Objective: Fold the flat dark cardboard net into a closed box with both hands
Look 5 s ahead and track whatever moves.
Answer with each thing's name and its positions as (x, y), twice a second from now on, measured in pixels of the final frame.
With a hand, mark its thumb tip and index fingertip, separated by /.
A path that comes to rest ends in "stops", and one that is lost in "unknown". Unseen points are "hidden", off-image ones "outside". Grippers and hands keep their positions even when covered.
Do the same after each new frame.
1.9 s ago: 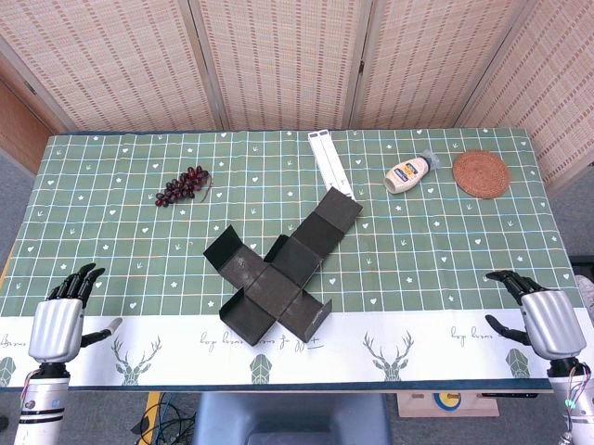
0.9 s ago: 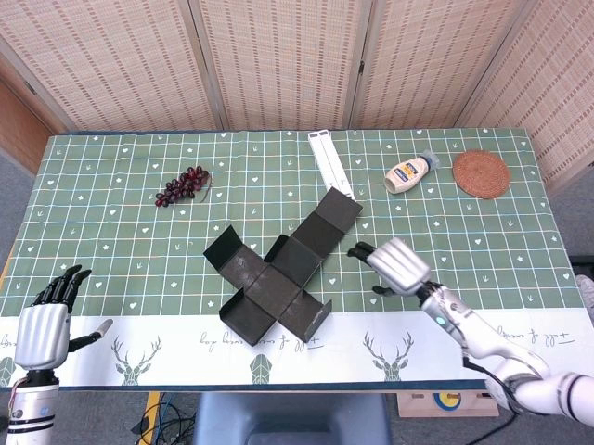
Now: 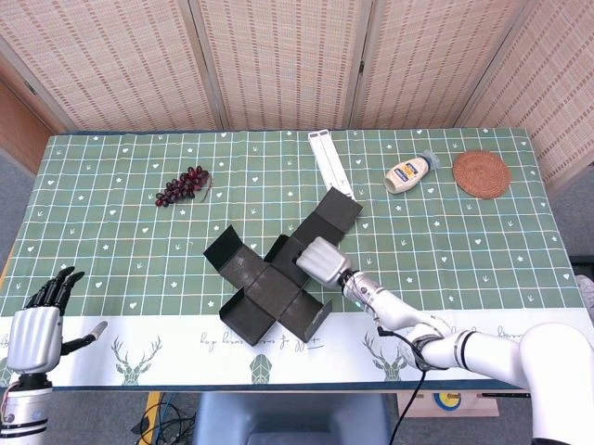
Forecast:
black cardboard box net: (282, 273) (287, 273) (293, 272) stops
left robot hand: (106, 323)/(84, 273) (107, 323)/(84, 273) (108, 323)/(86, 273) (108, 323)/(85, 273) (109, 323)/(86, 273) (109, 323)/(86, 273) (107, 323)/(85, 273) (106, 323)/(84, 273) (117, 311)/(101, 261) (152, 288)/(154, 239) (190, 286)/(193, 235)
right robot hand: (313, 277)/(295, 260) (315, 280)/(298, 262) (323, 285)/(305, 258) (321, 291)/(303, 259) (340, 277)/(312, 224) (350, 272)/(320, 225) (336, 269)/(309, 229) (332, 267)/(307, 226) (331, 267)/(310, 228) (336, 270)/(312, 229) (338, 273)/(315, 231)

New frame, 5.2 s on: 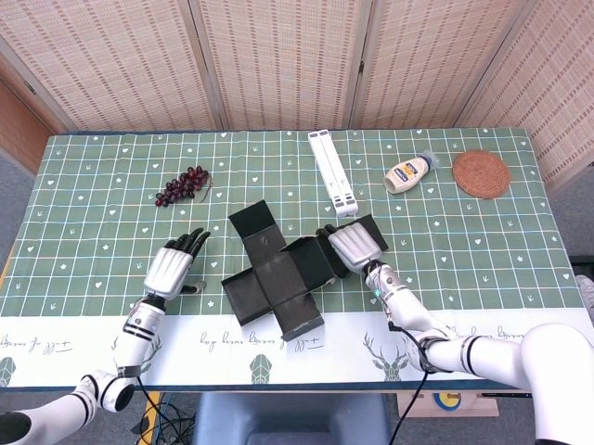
black cardboard box net: (294, 268) (296, 267) (297, 268) (295, 269) (296, 272) (295, 273) (296, 272) (293, 268) (289, 267) (288, 268) (280, 266)
left robot hand: (205, 285)/(209, 234) (230, 295)/(234, 239) (249, 299)/(244, 235) (253, 300)/(245, 240) (258, 308)/(256, 247) (264, 311)/(263, 253) (271, 311)/(271, 256) (277, 312)/(277, 259) (278, 312)/(273, 261) (276, 313)/(271, 264) (268, 312)/(260, 264)
right robot hand: (339, 274)/(316, 232) (340, 274)/(317, 232) (334, 274)/(309, 234) (319, 273)/(295, 239) (311, 276)/(287, 245) (302, 280)/(281, 253) (301, 280)/(280, 254) (297, 278)/(275, 252) (291, 277)/(265, 252) (293, 277)/(258, 251) (306, 274)/(263, 243)

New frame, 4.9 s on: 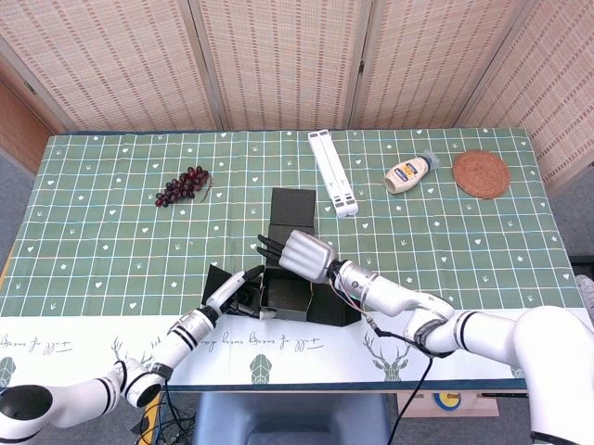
black cardboard box net: (286, 269) (255, 256) (229, 232) (230, 224) (231, 235) (235, 251) (241, 255) (247, 258) (254, 264) (258, 269) (258, 269)
left robot hand: (274, 314)/(267, 267) (243, 301)/(233, 253) (215, 277)/(201, 233) (217, 268)/(202, 225) (220, 281)/(207, 236) (225, 296)/(213, 249) (230, 303)/(220, 254) (236, 307)/(230, 258) (243, 313)/(238, 264) (246, 318)/(243, 268) (247, 318)/(244, 268)
right robot hand: (301, 278)/(257, 248) (325, 259)/(288, 219) (355, 258)/(332, 205) (319, 264)/(303, 209) (303, 268)/(282, 214) (297, 273)/(272, 224) (293, 275)/(270, 234) (282, 283)/(254, 252) (276, 294)/(247, 271) (273, 301)/(247, 285) (273, 303)/(249, 290)

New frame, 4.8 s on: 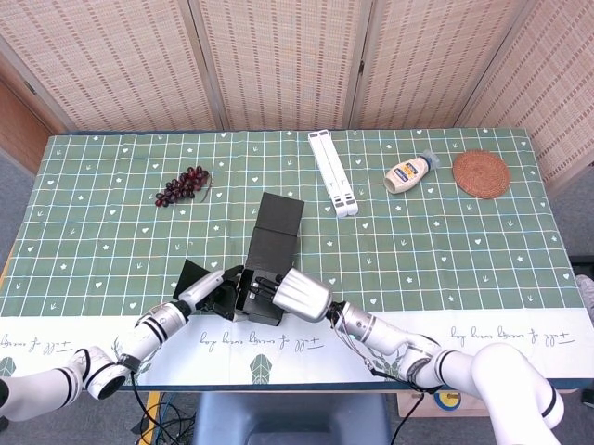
black cardboard box net: (258, 269) (259, 269) (260, 268) (260, 269) (260, 269) (260, 269) (262, 269) (262, 269) (252, 269) (243, 270) (239, 270)
left robot hand: (247, 318)/(243, 268) (248, 318)/(245, 267) (249, 319)/(246, 268) (250, 320)/(247, 269) (252, 320)/(248, 270) (255, 320)/(248, 269) (249, 319)/(248, 266) (235, 317)/(237, 259) (225, 317)/(224, 257) (221, 318)/(220, 258) (222, 321)/(221, 261)
right robot hand: (273, 302)/(248, 288) (273, 304)/(250, 293) (273, 306)/(252, 297) (274, 307)/(258, 300) (276, 306)/(263, 300) (283, 303)/(260, 290) (303, 296)/(268, 270) (326, 297)/(292, 262) (308, 288)/(276, 252) (299, 291)/(270, 247) (294, 304)/(272, 251)

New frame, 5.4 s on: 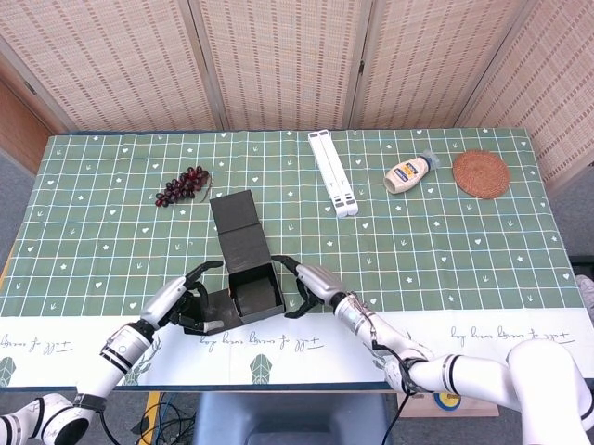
black cardboard box net: (239, 270) (237, 267) (246, 253) (272, 226) (274, 220) (259, 236) (252, 246) (251, 253) (254, 259) (257, 263) (257, 265)
left robot hand: (223, 324)/(223, 263) (214, 316)/(212, 256) (195, 296)/(183, 236) (165, 267)/(136, 209) (167, 261)/(136, 200) (189, 272)/(168, 200) (207, 281)/(194, 216) (225, 292)/(223, 239) (236, 308)/(243, 257) (243, 314)/(256, 278) (248, 318)/(258, 286)
right robot hand: (285, 315)/(271, 258) (272, 311)/(267, 255) (273, 296)/(280, 245) (290, 274)/(308, 228) (290, 273)/(311, 226) (276, 291)/(294, 240) (269, 301)/(283, 250) (268, 307)/(277, 256) (273, 310)/(277, 260) (278, 315)/(280, 266) (282, 319)/(282, 269)

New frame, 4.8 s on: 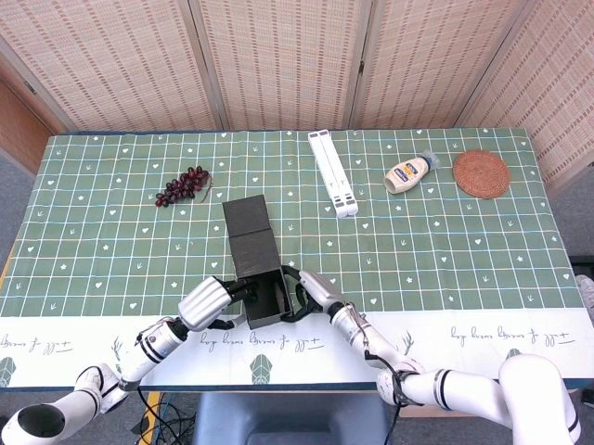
black cardboard box net: (256, 265) (258, 266) (259, 266) (258, 267) (257, 267) (261, 259) (265, 253) stops
left robot hand: (246, 317)/(257, 285) (250, 319)/(259, 288) (254, 320)/(263, 294) (255, 321)/(264, 295) (251, 320)/(260, 287) (236, 318)/(249, 268) (224, 311)/(236, 261) (218, 310)/(217, 247) (220, 315)/(211, 252) stops
right robot hand: (281, 318)/(280, 268) (284, 320)/(283, 269) (285, 321)/(284, 270) (284, 321)/(283, 270) (282, 320)/(282, 269) (283, 312)/(285, 258) (294, 310)/(291, 251) (316, 278)/(316, 210) (319, 280)/(311, 217) (300, 288)/(289, 228) (295, 287)/(287, 224)

